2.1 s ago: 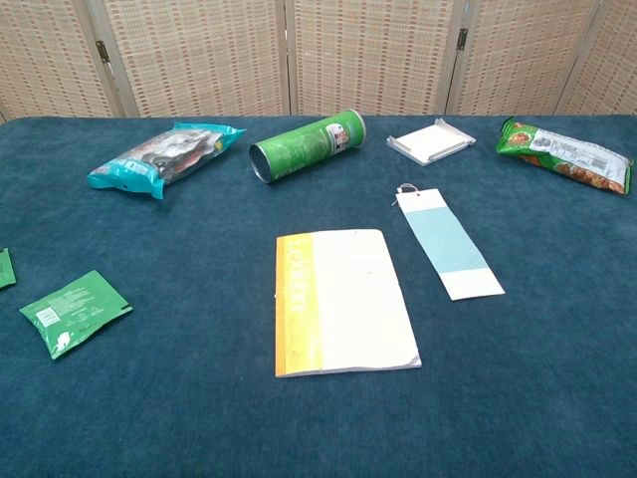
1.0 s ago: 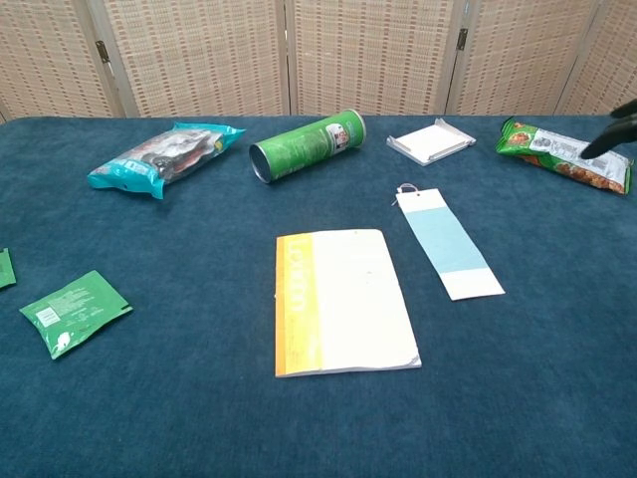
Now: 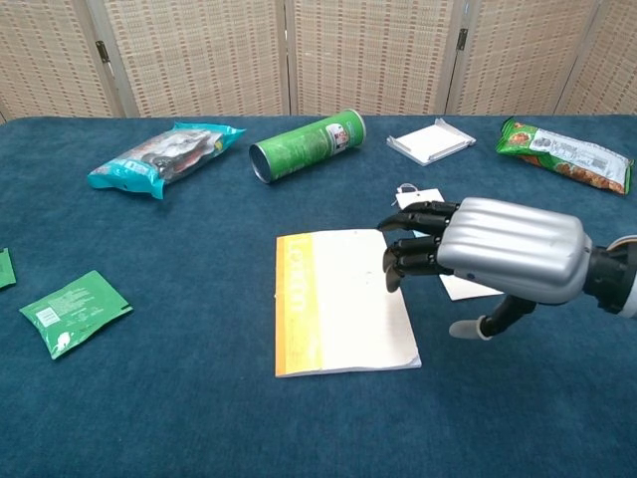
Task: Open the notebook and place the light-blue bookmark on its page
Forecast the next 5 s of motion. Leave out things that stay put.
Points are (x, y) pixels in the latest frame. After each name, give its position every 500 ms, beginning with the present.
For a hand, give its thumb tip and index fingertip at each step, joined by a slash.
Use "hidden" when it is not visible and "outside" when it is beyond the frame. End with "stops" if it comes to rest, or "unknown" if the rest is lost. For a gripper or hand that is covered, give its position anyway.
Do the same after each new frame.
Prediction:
white and yellow notebook: (340, 303) (340, 303) (340, 302) (329, 297) (319, 292) (313, 288) (307, 284) (323, 283) (355, 296) (351, 294) (337, 287)
silver and black robot hand: (452, 331)/(391, 289) (431, 341)/(372, 305) (418, 345)/(362, 316) (403, 341)/(358, 320) (387, 335)/(356, 322) (369, 319)/(349, 312) (347, 296)/(339, 296) (374, 287)/(369, 290) (415, 298)/(410, 302) (341, 287)/(335, 293) (255, 296)/(250, 301)

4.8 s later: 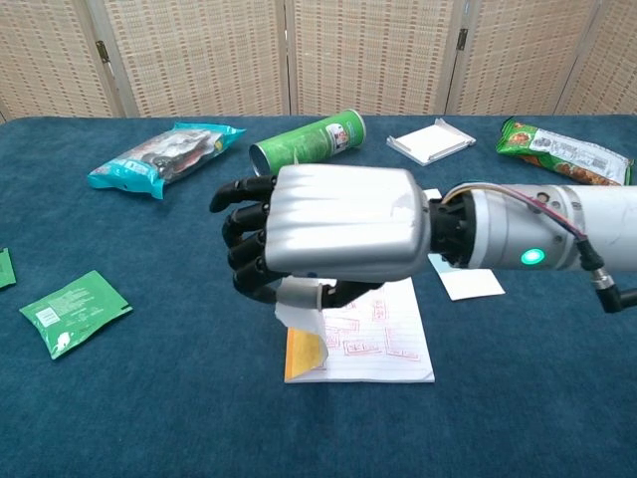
white and yellow notebook: (347, 289) (322, 285) (303, 288) (290, 304) (284, 302) stops
silver and black robot hand: (279, 294)/(273, 300) (220, 299)/(215, 304) (183, 305)/(96, 291) (191, 339)/(58, 302) (240, 289)/(125, 239) (374, 239)/(282, 200) (457, 219)/(389, 201) (444, 212)/(408, 220) (436, 212)/(414, 227) (428, 213)/(409, 228) (428, 214)/(410, 228)

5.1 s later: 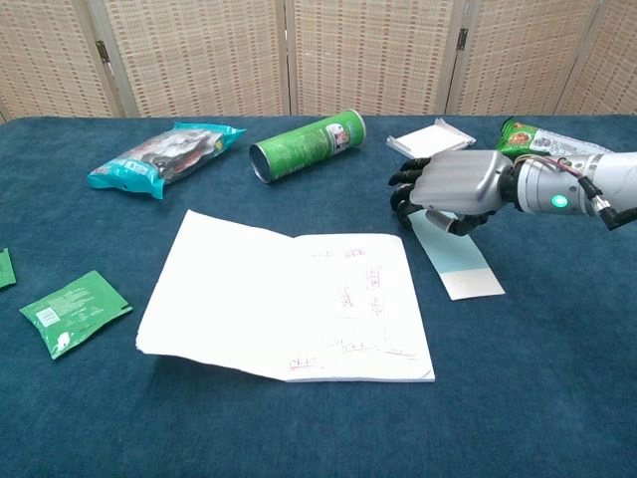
light-blue bookmark with tassel: (448, 244) (472, 244) (484, 247) (484, 247) (484, 247) (484, 247) (484, 247) (483, 247) (477, 236) (434, 210) (359, 266)
silver and black robot hand: (428, 214)/(410, 228) (457, 207)/(436, 219) (500, 210)/(476, 220) (541, 257)/(473, 234) (523, 267)/(454, 247) (518, 272)/(450, 252) (520, 271)/(452, 251) (518, 270)/(454, 253) (500, 258)/(451, 248) (452, 238)/(404, 225) (381, 286)/(329, 279)

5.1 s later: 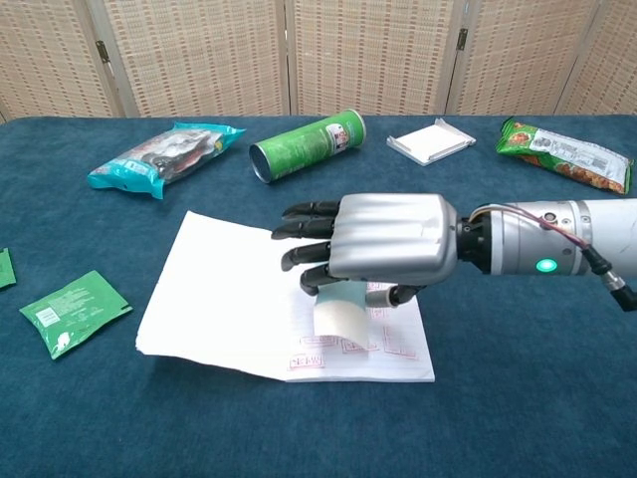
light-blue bookmark with tassel: (342, 282) (330, 300) (324, 306) (319, 307) (314, 307) stops
silver and black robot hand: (366, 299)/(314, 294) (364, 316)/(294, 306) (360, 323)/(285, 312) (355, 325)/(259, 302) (347, 325)/(246, 299) (344, 318)/(243, 289) (355, 281)/(261, 245) (384, 248)/(309, 221) (388, 260)/(323, 254) (361, 294)/(299, 307) (338, 328)/(281, 344)

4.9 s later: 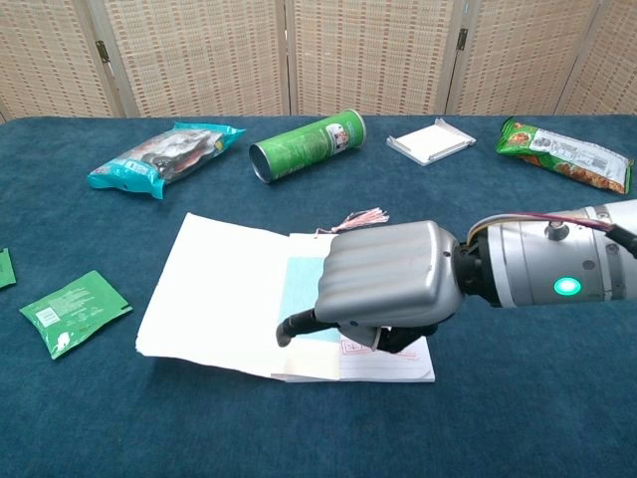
silver and black robot hand: (340, 328)/(283, 344) (327, 330)/(276, 346) (333, 333)/(283, 348) (341, 335)/(291, 351) (343, 339)/(293, 354) (342, 329)/(290, 344) (339, 303)/(284, 315) (442, 179)/(369, 170) outside outside outside

